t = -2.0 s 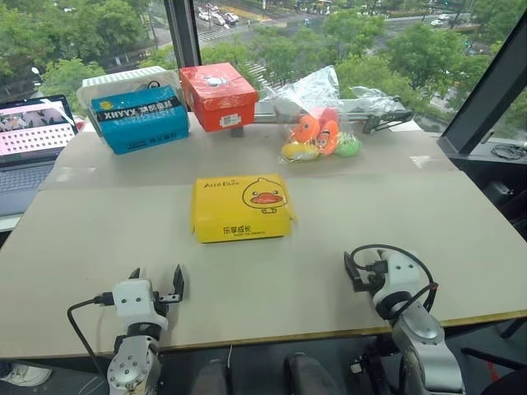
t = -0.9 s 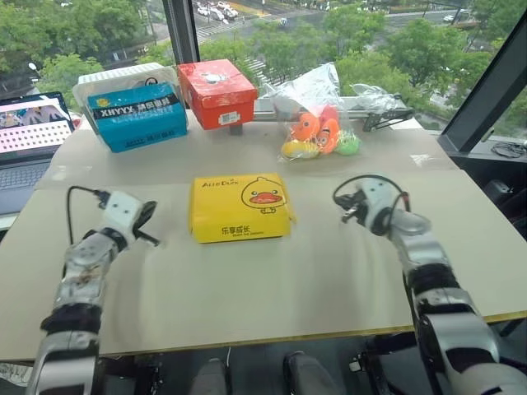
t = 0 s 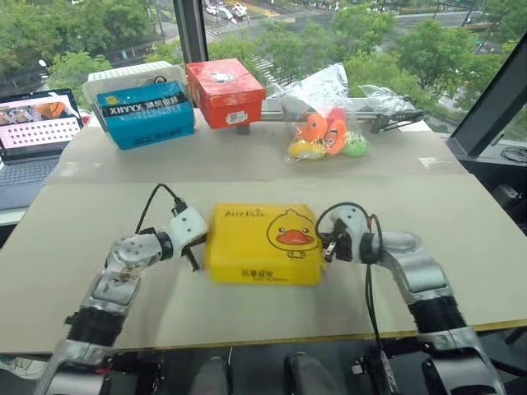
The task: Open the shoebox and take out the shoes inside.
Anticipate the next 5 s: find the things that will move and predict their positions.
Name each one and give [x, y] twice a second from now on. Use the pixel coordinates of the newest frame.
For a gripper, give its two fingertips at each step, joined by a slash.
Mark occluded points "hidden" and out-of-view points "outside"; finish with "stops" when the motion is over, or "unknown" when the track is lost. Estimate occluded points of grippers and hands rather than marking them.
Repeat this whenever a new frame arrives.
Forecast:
yellow duck shoebox: [263, 244] [267, 249] [267, 249] [267, 249] [267, 245] [270, 241] [264, 235] [260, 231] [260, 231] [259, 230] [254, 225]
left gripper: [209, 229]/[207, 250] [211, 224]/[209, 233] [183, 199]/[188, 236] [194, 151]/[199, 198] [186, 146]/[194, 192] [171, 129]/[182, 172] [167, 139]/[173, 178] [164, 156]/[169, 192] [155, 163]/[168, 199] [151, 169]/[168, 205] [151, 168]/[168, 205]
right gripper: [318, 235]/[324, 254] [325, 236]/[327, 244] [349, 233]/[351, 235] [328, 263]/[329, 265] [310, 269]/[312, 272] [303, 266]/[305, 271] [286, 190]/[289, 195] [269, 162]/[271, 166] [279, 201]/[280, 206] [284, 225]/[285, 231] [278, 219]/[279, 226]

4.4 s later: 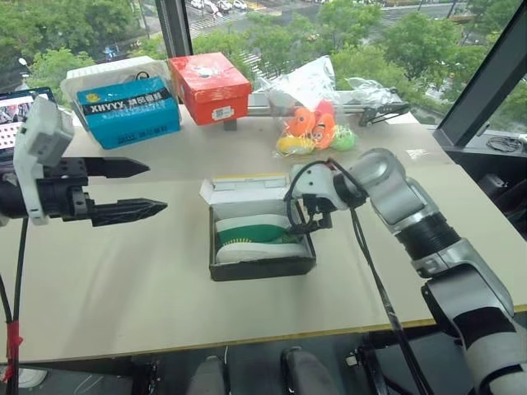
yellow duck shoebox: [260, 231] [255, 226] [250, 220] [249, 231] [237, 232] [238, 240] stops
green shoe with white sole: [258, 233] [253, 229] [248, 225] [247, 231] [237, 232] [251, 163] [309, 144] [352, 169] [362, 187] [366, 188] [370, 189]
green shoe with white sole: [263, 249] [259, 249] [256, 249] [256, 255] [254, 264] stops
left gripper: [151, 169]/[168, 205] [151, 168]/[168, 205] [151, 167]/[169, 204] [153, 168]/[171, 205] [157, 170]/[174, 208] [159, 169]/[176, 207] [164, 173]/[180, 210] [168, 177]/[184, 213] [170, 179]/[184, 215] [171, 176]/[185, 212] [168, 180]/[183, 215]
right gripper: [286, 226]/[287, 232] [279, 221]/[281, 227] [272, 215]/[275, 223] [269, 221]/[270, 229] [266, 213]/[265, 220] [285, 165]/[285, 171] [332, 159]/[334, 165] [371, 179]/[373, 184] [379, 167]/[381, 171] [299, 188]/[308, 219] [276, 212]/[287, 248]

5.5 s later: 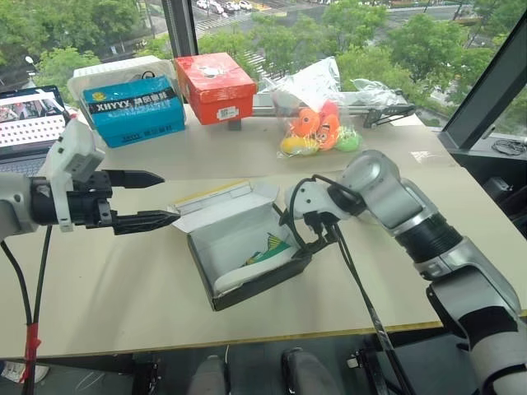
yellow duck shoebox: [242, 244] [243, 246] [246, 247] [248, 249] [244, 246] [225, 240] [224, 227] [224, 226] [215, 227] [221, 225] [223, 225]
green shoe with white sole: [256, 264] [255, 268] [254, 270] [255, 272] [244, 263] [222, 237] [224, 197] [248, 162] [339, 167] [319, 184] [317, 193]
left gripper: [165, 180]/[181, 216] [163, 179]/[180, 214] [160, 179]/[178, 215] [160, 179]/[177, 216] [160, 176]/[178, 212] [161, 173]/[179, 210] [165, 173]/[182, 209] [170, 172]/[187, 207] [183, 171]/[197, 207] [185, 173]/[198, 207] [176, 170]/[191, 203]
right gripper: [279, 224]/[291, 258] [277, 231]/[291, 264] [277, 236]/[292, 269] [275, 242]/[292, 273] [270, 240]/[276, 265] [254, 221]/[251, 241] [249, 189]/[251, 208] [270, 157]/[272, 176] [338, 160]/[339, 180] [313, 183]/[309, 204] [314, 183]/[304, 217]

